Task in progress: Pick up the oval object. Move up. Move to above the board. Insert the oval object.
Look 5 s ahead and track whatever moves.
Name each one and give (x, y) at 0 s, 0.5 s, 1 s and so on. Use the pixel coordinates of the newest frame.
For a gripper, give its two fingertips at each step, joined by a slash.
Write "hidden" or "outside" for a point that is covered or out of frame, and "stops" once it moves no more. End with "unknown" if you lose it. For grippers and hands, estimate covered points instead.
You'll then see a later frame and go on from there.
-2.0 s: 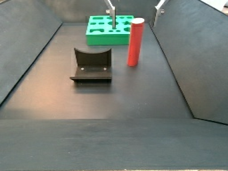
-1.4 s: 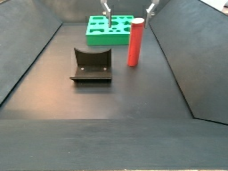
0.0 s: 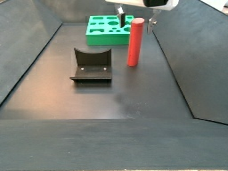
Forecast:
red oval peg: (135, 42) (136, 43) (136, 43) (136, 43) (136, 37) (139, 26) (146, 15) (142, 10) (134, 2) hidden hidden
gripper: (123, 27)/(147, 33) (126, 31)/(148, 37) (132, 32)/(142, 35) (131, 33)/(141, 35) (131, 28)/(141, 30) (133, 15)/(144, 17) outside outside outside outside outside

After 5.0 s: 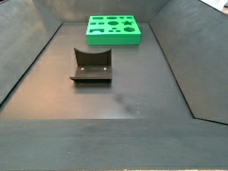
red oval peg: hidden hidden hidden (127, 2) (124, 3) (123, 3) (121, 4) (120, 5) (119, 5) (117, 6) (115, 6)

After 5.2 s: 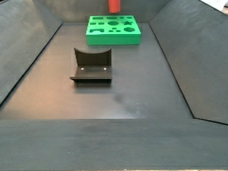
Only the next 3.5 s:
red oval peg: (114, 6) (114, 8) (112, 8) (111, 9) stops
gripper: outside outside outside outside outside outside outside/(107, 0) outside/(107, 1)

